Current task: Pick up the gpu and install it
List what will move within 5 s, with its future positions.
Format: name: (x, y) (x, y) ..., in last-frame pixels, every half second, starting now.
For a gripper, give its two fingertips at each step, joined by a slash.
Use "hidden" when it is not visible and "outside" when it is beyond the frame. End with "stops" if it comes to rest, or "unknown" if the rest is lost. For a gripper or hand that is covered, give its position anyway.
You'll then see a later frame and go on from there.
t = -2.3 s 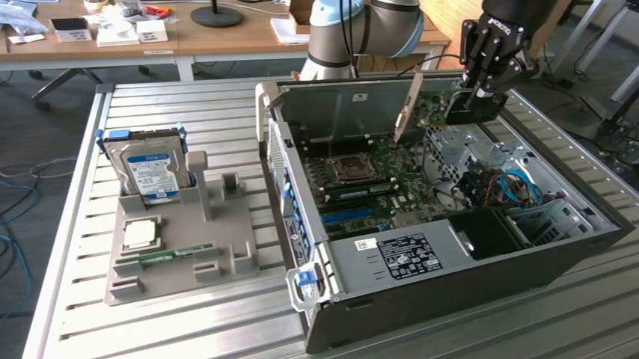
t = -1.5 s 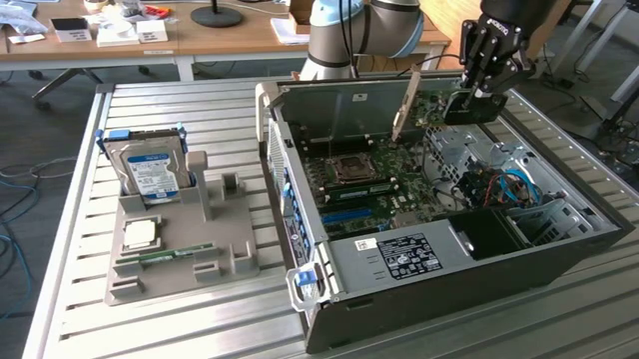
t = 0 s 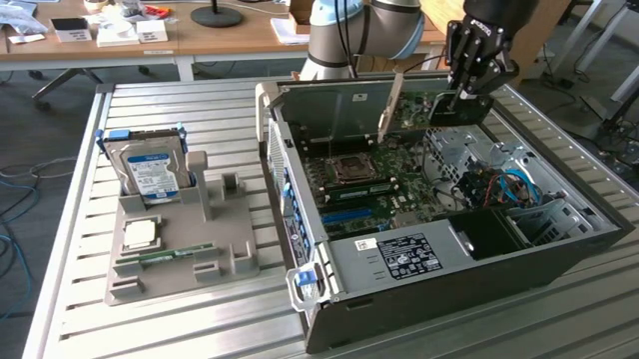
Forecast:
green graphics card: (435, 108) (431, 108) (430, 109) (429, 109) (425, 110) (421, 110) (418, 112) (416, 114) (414, 116) stops
gripper: (451, 101)/(456, 109) (447, 102)/(452, 109) (447, 102)/(452, 109) (446, 102)/(451, 109) (441, 103)/(446, 110) (437, 103)/(441, 111) (434, 104)/(439, 112) (431, 107)/(436, 115) (430, 109)/(434, 116) stops

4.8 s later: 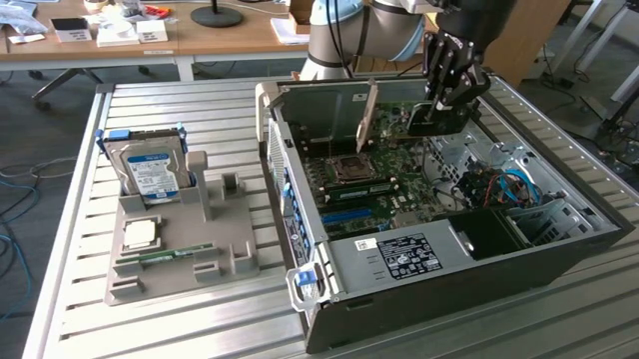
green graphics card: (411, 119) (411, 120) (410, 121) (410, 122) (409, 123) (409, 123) (407, 124) (404, 125) (400, 127) (396, 131) (392, 135)
gripper: (428, 112)/(433, 119) (427, 114)/(432, 122) (427, 114)/(432, 122) (427, 115)/(431, 123) (426, 116)/(431, 124) (426, 116)/(430, 124) (424, 117)/(429, 125) (421, 118)/(425, 126) (417, 121)/(421, 128) (414, 125)/(418, 133) (409, 129)/(413, 136)

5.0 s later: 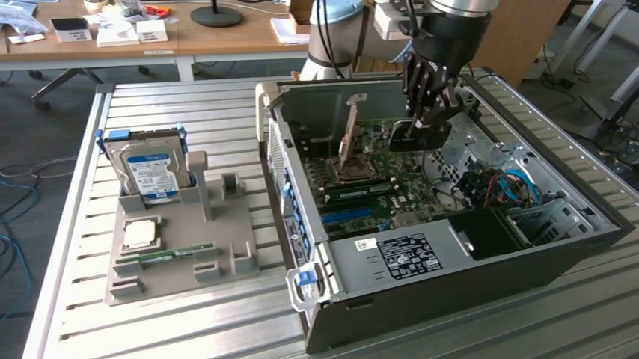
green graphics card: (392, 135) (392, 138) (391, 140) (390, 142) (389, 143) (388, 144) (385, 147) (383, 151) (381, 156) (379, 161) (379, 161)
gripper: (409, 129)/(413, 136) (409, 131)/(413, 139) (409, 134)/(413, 142) (407, 137)/(411, 144) (407, 137)/(411, 144) (406, 137)/(410, 145) (403, 139)/(407, 147) (400, 143)/(403, 151) (397, 148)/(401, 156) (396, 152)/(400, 160) (395, 153)/(399, 160)

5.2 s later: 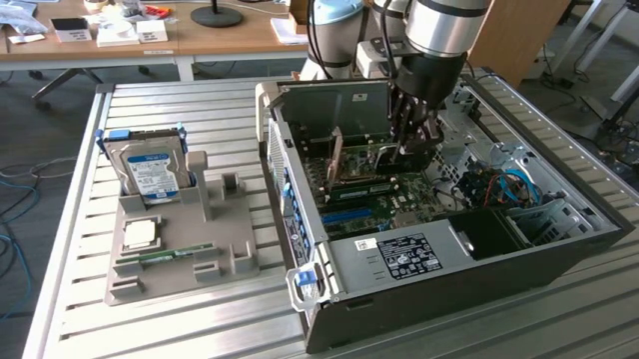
green graphics card: (378, 162) (376, 165) (374, 167) (372, 169) (371, 171) (370, 173) (368, 176) (367, 178) stops
gripper: (395, 153)/(398, 161) (393, 156)/(397, 164) (392, 158)/(395, 166) (389, 159)/(393, 167) (387, 162)/(391, 170) (385, 164)/(389, 172) (384, 167)/(387, 175) (382, 170)/(385, 178) (380, 172)/(384, 180) stops

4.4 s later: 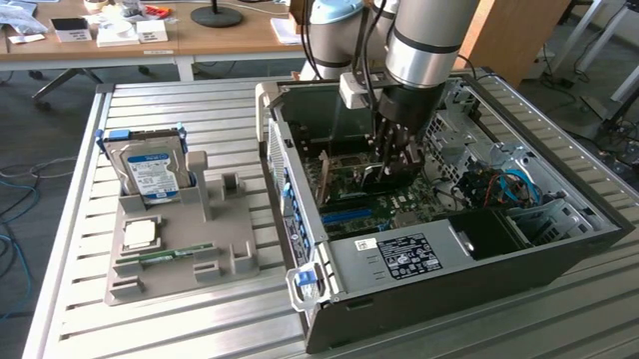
green graphics card: (365, 181) (365, 182) (364, 184) (363, 185) (362, 187) (361, 188) (360, 189) (360, 189) stops
gripper: (380, 172)/(384, 180) (380, 174)/(383, 182) (378, 177)/(382, 185) (377, 178)/(381, 186) (377, 179)/(380, 187) (376, 179)/(380, 187) (374, 180)/(378, 188) (374, 181)/(378, 189) stops

